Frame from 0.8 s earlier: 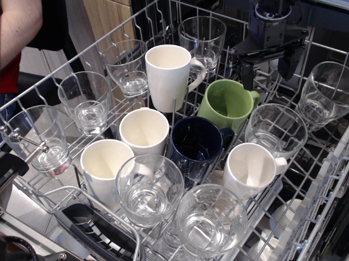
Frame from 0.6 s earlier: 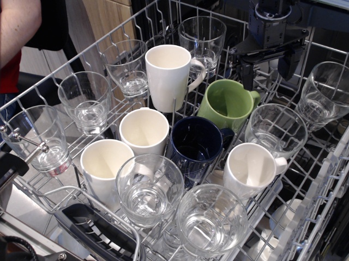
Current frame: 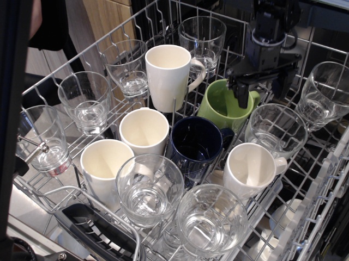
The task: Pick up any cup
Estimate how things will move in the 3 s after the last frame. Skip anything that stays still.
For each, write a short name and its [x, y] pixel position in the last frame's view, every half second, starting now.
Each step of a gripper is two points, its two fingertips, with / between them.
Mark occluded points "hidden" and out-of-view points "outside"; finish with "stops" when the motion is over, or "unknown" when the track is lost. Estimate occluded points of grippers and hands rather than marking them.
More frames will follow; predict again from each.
clear drinking glass: [275, 133] [275, 133] [275, 133] [277, 129] stops
green mug: [227, 108] [227, 108] [227, 108] [223, 106] [220, 105] [224, 106] [226, 107]
robot gripper: [243, 107]/[279, 98] [238, 124]/[272, 117] [244, 138]/[277, 131] [246, 134]/[270, 128] [248, 130]/[262, 125] [251, 134]/[262, 132] [254, 137]/[261, 135]

